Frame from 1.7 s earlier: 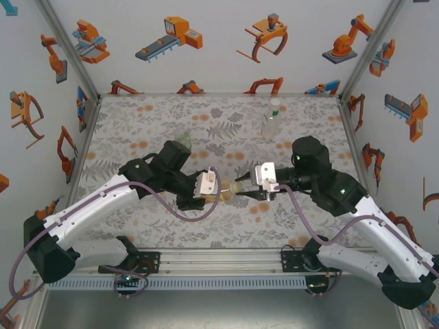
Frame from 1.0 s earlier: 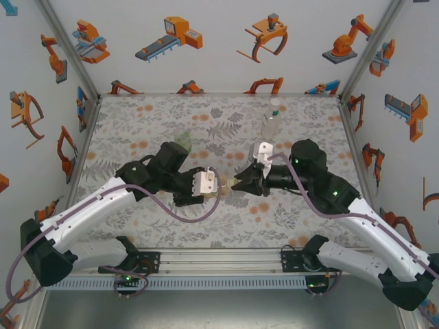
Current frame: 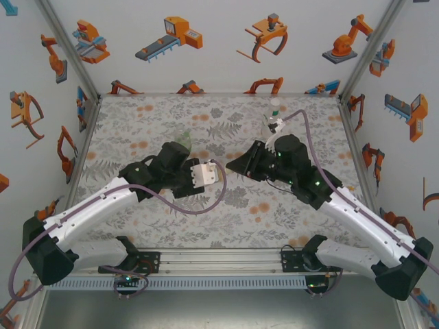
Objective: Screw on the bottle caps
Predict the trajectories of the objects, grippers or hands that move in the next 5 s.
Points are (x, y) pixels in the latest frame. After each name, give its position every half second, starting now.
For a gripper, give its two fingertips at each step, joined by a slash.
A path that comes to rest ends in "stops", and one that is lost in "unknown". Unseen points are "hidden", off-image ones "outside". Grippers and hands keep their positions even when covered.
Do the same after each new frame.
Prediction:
yellow-label bottle: (210, 177) (217, 187) (219, 192) (219, 193) (216, 185) (212, 175) (213, 172) (214, 170) (213, 164) (216, 164) (217, 164)
pale yellow bottle cap: (228, 168) (234, 180) (237, 187) (237, 187) (234, 178) (231, 167) (230, 163) (228, 158) (223, 147) (224, 145) (226, 144)
robot's left gripper: (200, 172)/(203, 187) (213, 184)/(212, 198) (215, 193)/(213, 207) (215, 194)/(212, 209) (210, 183)/(209, 197) (201, 166)/(203, 181) (203, 170)/(206, 184) (220, 173)/(219, 189) (226, 167)/(224, 184) (228, 171)/(224, 187) (228, 172)/(225, 188)
robot's right gripper: (234, 154)/(239, 156) (234, 164)/(241, 154) (234, 195)/(234, 177) (234, 193)/(233, 182) (231, 174)/(234, 165) (238, 147)/(243, 149) (235, 144)/(241, 146) (236, 138)/(242, 128) (235, 145)/(236, 129) (228, 140)/(229, 123) (225, 138)/(226, 121)

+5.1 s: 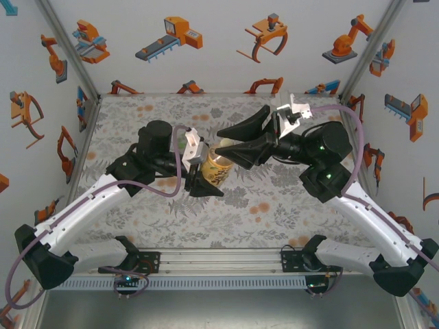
yellow-label bottle: (217, 164) (218, 166) (218, 166) (219, 167) (219, 167) (222, 157) (229, 143) (238, 132) (236, 138) (227, 162) (223, 177)
pale yellow bottle cap: (226, 144) (227, 145) (228, 145) (228, 146) (229, 146) (231, 136) hidden hidden hidden (235, 145) (229, 160)
robot's left gripper: (228, 172)/(225, 188) (229, 173)/(225, 189) (229, 173)/(225, 189) (229, 175)/(225, 190) (230, 175)/(226, 191) (231, 168)/(228, 184) (233, 143)/(239, 156) (230, 134)/(240, 145) (235, 134)/(243, 146) (239, 168)/(236, 186) (239, 183)/(230, 200)
robot's right gripper: (225, 137)/(226, 122) (224, 139)/(225, 126) (225, 139)/(226, 125) (225, 138)/(226, 127) (226, 139)/(227, 128) (228, 131)/(231, 121) (239, 100)/(247, 97) (256, 97)/(264, 101) (256, 105)/(266, 102) (257, 152)/(266, 127) (235, 161)/(233, 140)

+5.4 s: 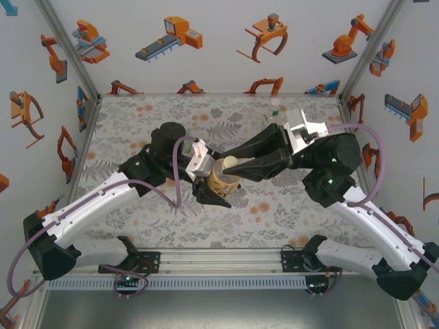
yellow-label bottle: (224, 178) (226, 171) (232, 143) (234, 141) (242, 142) (246, 135) (246, 125) (246, 120) stops
pale yellow bottle cap: (230, 162) (236, 156) (242, 123) (244, 121) (247, 123) hidden hidden hidden hidden hidden (248, 101)
robot's left gripper: (239, 185)/(230, 202) (240, 175)/(235, 192) (239, 148)/(243, 163) (239, 145)/(244, 160) (231, 134)/(241, 156) (209, 143)/(223, 161) (194, 153)/(210, 167) (189, 154)/(206, 167) (188, 154)/(205, 167) (188, 155)/(206, 168) (181, 151)/(203, 164)
robot's right gripper: (235, 159)/(232, 145) (237, 152)/(238, 138) (242, 112)/(249, 105) (244, 109)/(252, 103) (247, 112)/(256, 107) (244, 101)/(252, 97) (242, 93)/(250, 90) (242, 92)/(250, 89) (243, 93)/(251, 90) (241, 94)/(254, 90) (248, 88)/(263, 83)

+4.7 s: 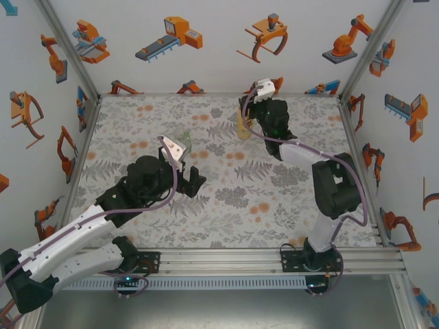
green-label clear bottle: (183, 141) (183, 141) (183, 141) (183, 141) hidden hidden hidden (209, 145) (210, 144) (212, 141) (211, 137)
robot's left gripper: (187, 155)/(205, 167) (176, 148)/(199, 161) (168, 139)/(192, 145) (176, 132)/(200, 134) (175, 128)/(196, 128) (181, 128)/(194, 129) (192, 130)/(204, 132) (214, 126)/(221, 134) (221, 133)/(223, 146) (225, 129)/(226, 142) (224, 124)/(226, 137)
robot's right gripper: (242, 91)/(255, 87) (250, 93)/(265, 87) (249, 115)/(263, 109) (255, 119)/(270, 112) (260, 126)/(275, 120) (263, 131)/(277, 125) (257, 138)/(271, 130) (247, 144)/(257, 133) (234, 148)/(238, 131) (223, 151)/(221, 136) (220, 145)/(216, 131)

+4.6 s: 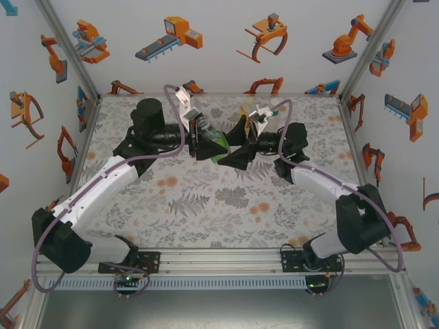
green-label clear bottle: (212, 140) (211, 136) (209, 132) (213, 122) (219, 111) (219, 111) (217, 113) (216, 114) (216, 113) (207, 113) (186, 114)
robot's left gripper: (225, 128)/(227, 141) (223, 122)/(225, 135) (220, 117)/(223, 131) (219, 106)/(222, 126) (229, 101)/(230, 123) (225, 94)/(227, 118) (223, 96)/(224, 116) (225, 99)/(225, 118) (225, 101)/(225, 118) (225, 101)/(225, 116) (194, 97)/(199, 110)
robot's right gripper: (222, 149)/(219, 135) (220, 144)/(216, 130) (219, 141)/(216, 130) (221, 133)/(219, 122) (226, 122)/(225, 108) (227, 123)/(226, 109) (225, 128)/(224, 113) (224, 128)/(222, 114) (223, 127)/(223, 112) (224, 135)/(226, 113) (225, 135)/(233, 119)

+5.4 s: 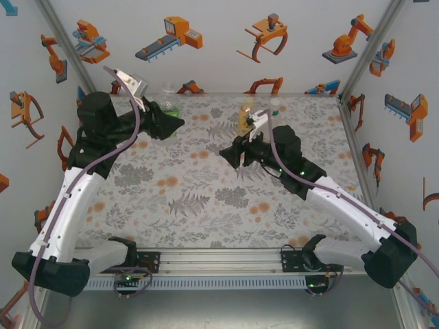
green-label clear bottle: (169, 114) (158, 129) (145, 146) (143, 150) (140, 157) (138, 158) (138, 158) (138, 158) (138, 158) (142, 158) (148, 158)
robot's left gripper: (171, 102)/(180, 109) (158, 124)/(170, 126) (140, 142)/(153, 139) (139, 145)/(152, 142) (138, 151)/(151, 150) (133, 148)/(147, 147) (133, 146)/(147, 146) (132, 146)/(146, 146) (132, 146)/(146, 146) (135, 146)/(148, 146) (149, 146)/(161, 149)
robot's right gripper: (222, 141)/(232, 134) (200, 171)/(211, 166) (195, 185)/(205, 182) (192, 189)/(202, 186) (187, 195)/(198, 190) (188, 200)/(199, 194) (187, 201)/(198, 195) (186, 201)/(198, 195) (187, 200)/(196, 196) (188, 200)/(195, 196) (194, 190)/(202, 187)

